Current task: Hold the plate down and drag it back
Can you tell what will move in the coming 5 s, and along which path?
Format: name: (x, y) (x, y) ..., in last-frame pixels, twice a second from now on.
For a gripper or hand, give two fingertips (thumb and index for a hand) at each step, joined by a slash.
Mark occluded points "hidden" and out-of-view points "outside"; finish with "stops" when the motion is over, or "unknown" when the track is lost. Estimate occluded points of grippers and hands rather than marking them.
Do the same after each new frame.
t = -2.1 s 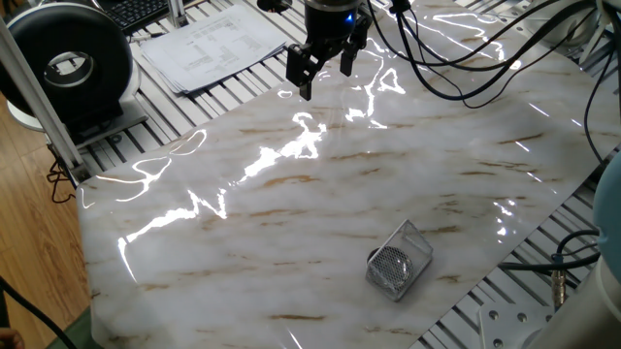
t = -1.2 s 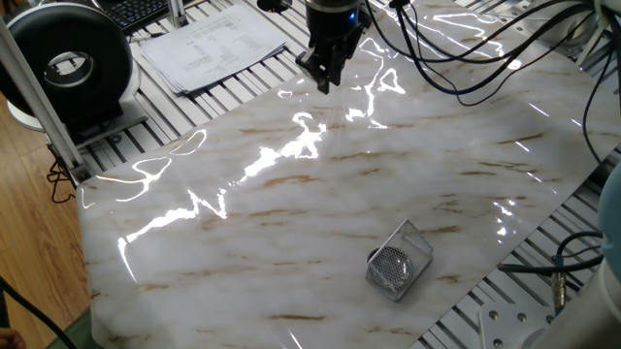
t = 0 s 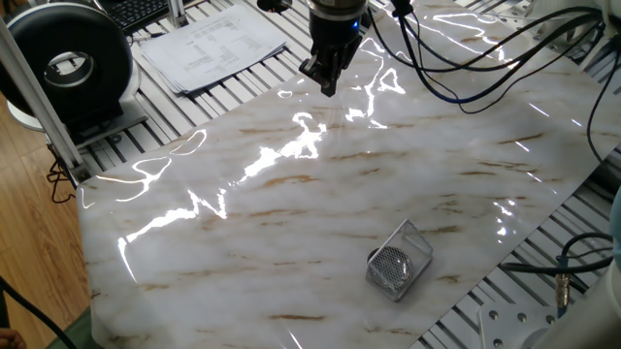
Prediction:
gripper: (327, 95)/(328, 94) (326, 97)/(327, 97) (324, 102)/(325, 101) (321, 103)/(322, 102) (327, 109)/(328, 109) (327, 109)/(328, 109) (319, 123)/(319, 123) (316, 156)/(316, 155) (322, 165)/(322, 164) (334, 175)/(334, 174) (339, 192)/(339, 192)

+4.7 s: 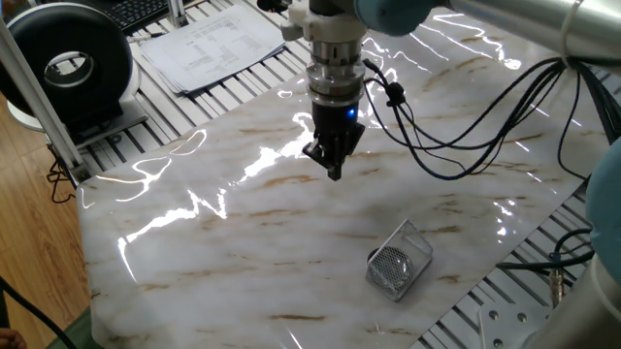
human hand: outside outside outside outside outside (246, 297)/(276, 290) (313, 280)/(352, 278) (360, 268)/(403, 269) (363, 267)/(403, 267) stops
gripper: (334, 178)/(335, 178) (341, 198)/(342, 197) (351, 209)/(352, 209) (356, 207)/(356, 206) (360, 218)/(361, 218) (378, 238)/(378, 237) (381, 249)/(381, 249) (383, 254)/(383, 253) (385, 255)/(386, 255) stops

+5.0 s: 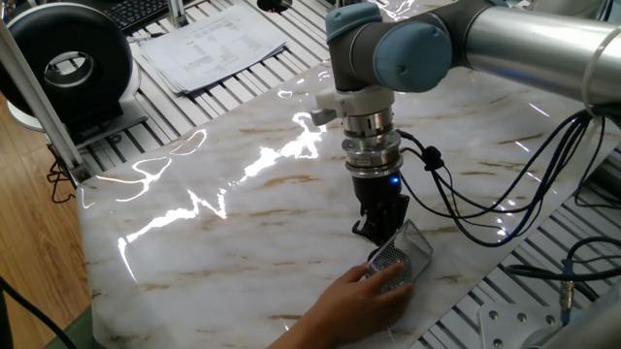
small round metal plate: (390, 266) (388, 260) (385, 254) (378, 243) (371, 231) (363, 221) (355, 212) (350, 204) (346, 198) stops
wire mesh basket: (399, 261) (398, 260) (394, 259) (387, 250) (380, 242) (371, 232) (363, 222) (357, 215) stops
human hand: (366, 267)/(403, 265) (364, 268)/(400, 264) (360, 262)/(395, 262) (353, 254)/(387, 253) (347, 246)/(380, 245) (338, 237)/(370, 235) (330, 229)/(361, 226) (324, 219)/(356, 216) (214, 242)/(240, 230) outside outside
gripper: (389, 255)/(389, 255) (384, 252)/(384, 252) (379, 245)/(379, 245) (373, 235)/(373, 235) (363, 223)/(364, 222) (357, 214)/(358, 213) (352, 205)/(353, 205) (348, 198)/(348, 197) (345, 191)/(346, 191) (343, 188)/(344, 187) (348, 197)/(349, 196)

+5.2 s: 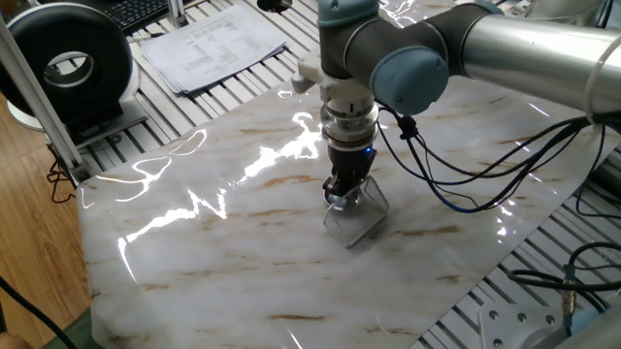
small round metal plate: (343, 196) (343, 196) (342, 194) (340, 191) (339, 190) (330, 181) (329, 180) (326, 179) (322, 177) stops
gripper: (351, 199)/(352, 199) (351, 200)/(352, 200) (343, 193)/(343, 193) (333, 188)/(333, 188) (329, 188)/(330, 188) (326, 182)/(326, 181) (325, 177)/(325, 177) (317, 175)/(318, 175) (317, 171)/(317, 170) (316, 165)/(316, 164) (324, 167)/(324, 167)

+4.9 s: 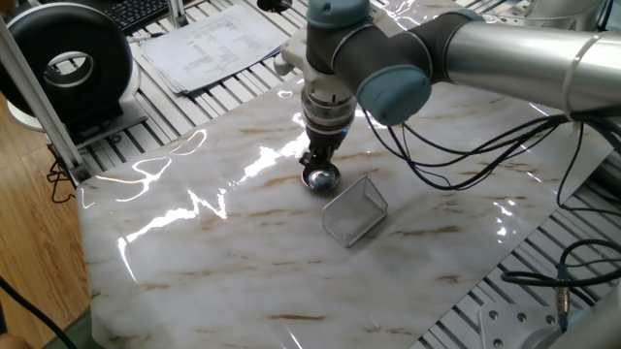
gripper: (322, 167)/(322, 167) (331, 172)/(331, 172) (328, 176)/(328, 175) (320, 176)/(321, 176) (317, 175)/(318, 175) (329, 172)/(330, 172) (319, 167)/(320, 167) (316, 166)/(316, 165) (326, 169)/(326, 169) (309, 165)/(309, 164) (318, 163)/(318, 162)

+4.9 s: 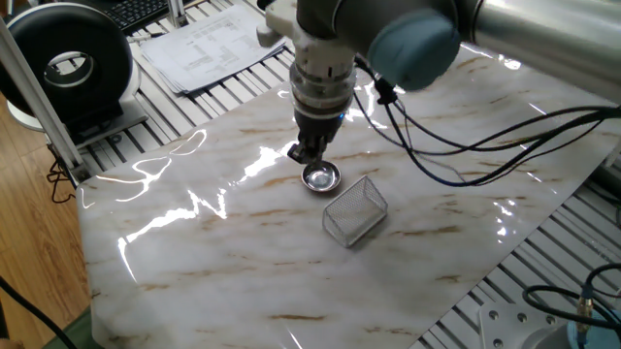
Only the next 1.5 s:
gripper: (314, 164)/(315, 164) (326, 157)/(327, 157) (323, 155)/(323, 155) (315, 159)/(316, 159)

